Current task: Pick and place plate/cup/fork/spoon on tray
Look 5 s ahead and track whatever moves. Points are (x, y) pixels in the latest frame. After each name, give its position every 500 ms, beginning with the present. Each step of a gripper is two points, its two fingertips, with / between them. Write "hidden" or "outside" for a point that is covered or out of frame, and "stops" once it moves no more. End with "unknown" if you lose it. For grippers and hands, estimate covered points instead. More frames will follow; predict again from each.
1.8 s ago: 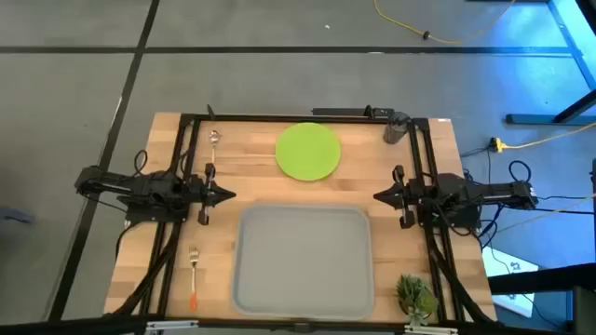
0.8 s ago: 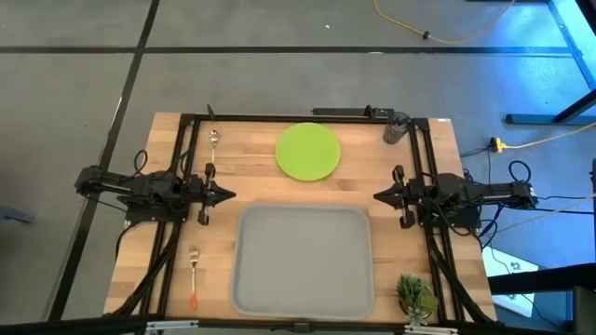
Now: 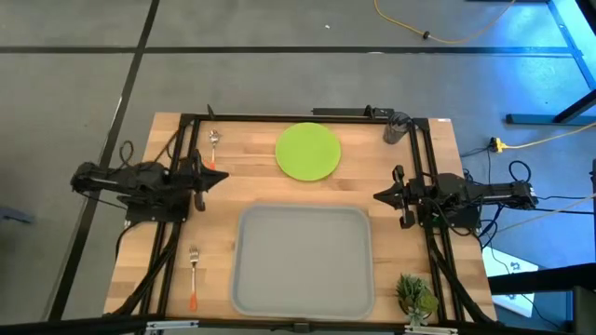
robot's left gripper: (229, 175)/(229, 175) (227, 169)/(227, 169) (238, 185)/(238, 185) (246, 187)/(246, 187) (245, 188)/(245, 188) (256, 184)/(256, 184) (260, 166)/(263, 168) (284, 173)/(284, 177) (291, 178)/(290, 182) stops

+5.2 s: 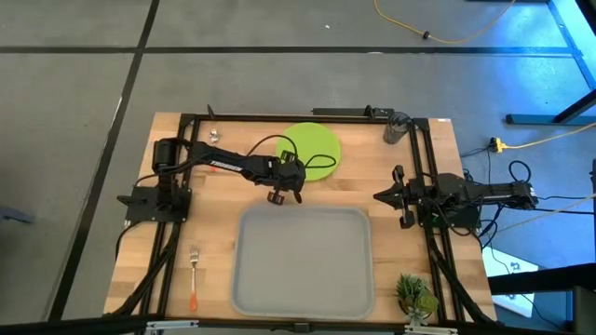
green plate: (308, 152) (310, 152) (311, 151) (312, 149) (311, 147) (310, 152) (311, 168) (313, 185) (309, 214) (310, 236) (310, 244)
robot's left gripper: (293, 176)/(292, 180) (295, 176)/(294, 179) (297, 171)/(296, 175) (296, 167)/(295, 171) (296, 168)/(296, 168) (298, 174)/(298, 174) (300, 182)/(300, 182) (305, 201)/(305, 201) (295, 238)/(295, 238) (294, 264)/(294, 264) (294, 273)/(294, 273)

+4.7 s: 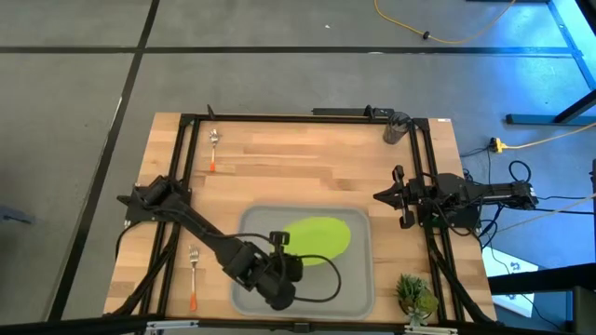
green plate: (312, 242) (309, 246) (305, 250) (302, 254) stops
robot's left gripper: (295, 265)/(295, 265) (293, 277)/(293, 277) (292, 284)/(292, 284) (293, 289)/(293, 290) (299, 292)/(298, 295) (298, 293)/(298, 294) (297, 287)/(297, 287) (293, 245)/(293, 245) (258, 220)/(258, 220) (246, 219)/(246, 219) (248, 239)/(248, 239)
robot's right gripper: (374, 197)/(374, 196) (374, 197)/(374, 196) (374, 197)/(374, 196) (374, 197)/(374, 196) (374, 197)/(374, 196) (374, 197)/(374, 196) (374, 197)/(374, 196) (374, 197)/(374, 196) (381, 194)/(380, 193) (384, 187)/(384, 187) (366, 204)/(366, 204)

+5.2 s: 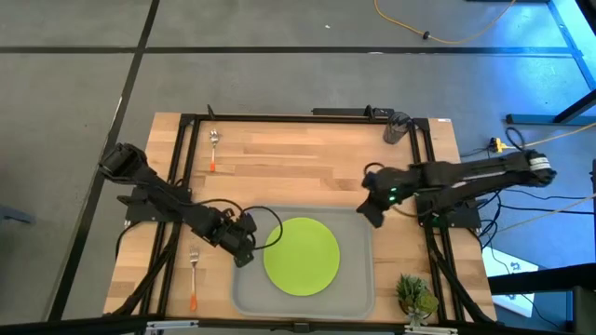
green plate: (302, 257) (302, 257) (298, 254) (300, 245) (298, 233) (299, 220) (299, 215) stops
gray tray: (303, 262) (303, 262) (301, 260) (303, 250) (301, 239) (302, 225) (300, 220) stops
robot's left gripper: (247, 240)/(247, 240) (250, 229)/(250, 229) (255, 218)/(255, 218) (254, 205)/(254, 205) (254, 194)/(254, 194) (257, 180)/(257, 180) (257, 170)/(257, 170) (262, 172)/(262, 172) (237, 199)/(237, 199) (217, 233)/(217, 233) (213, 249)/(213, 249)
robot's right gripper: (356, 212)/(356, 212) (342, 221)/(342, 221) (337, 218)/(337, 217) (335, 206)/(335, 205) (335, 199)/(335, 198) (336, 186)/(336, 186) (336, 182)/(337, 182) (335, 179)/(336, 179) stops

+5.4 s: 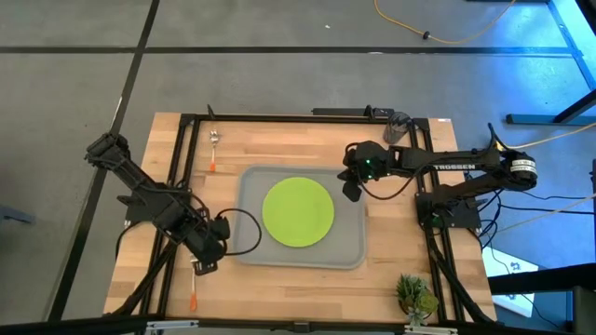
fork with orange handle: (194, 279) (194, 279) (194, 279) (194, 279) (193, 279) (193, 279) (191, 279) (191, 279) (198, 271) (202, 260) (206, 251)
robot's left gripper: (214, 248)/(215, 250) (209, 243)/(209, 247) (197, 242)/(197, 246) (193, 245)/(193, 248) (192, 244)/(192, 248) (190, 245)/(190, 248) (192, 247)/(192, 250) (193, 247)/(193, 248) (194, 248)/(194, 248) (195, 230)/(195, 230) (200, 226)/(200, 226)

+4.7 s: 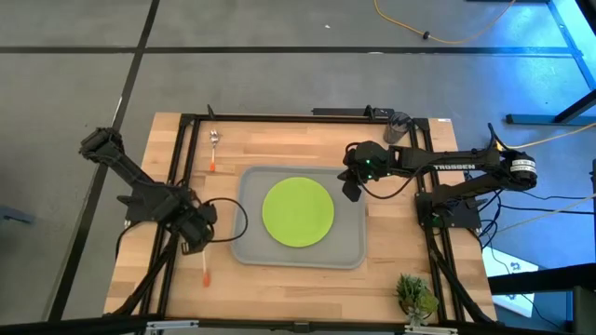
fork with orange handle: (204, 254) (207, 249) (210, 243) (211, 240) (210, 239) (212, 233) (220, 225) (234, 218) (243, 217) (245, 219) (246, 223)
robot's left gripper: (198, 227)/(198, 227) (202, 227)/(202, 227) (203, 225)/(203, 225) (203, 222)/(203, 222) (200, 225)/(200, 225) (197, 223)/(197, 223) (206, 215)/(206, 215) (230, 205)/(230, 205) (240, 204)/(240, 204) (245, 202)/(245, 202) (248, 196)/(248, 196)

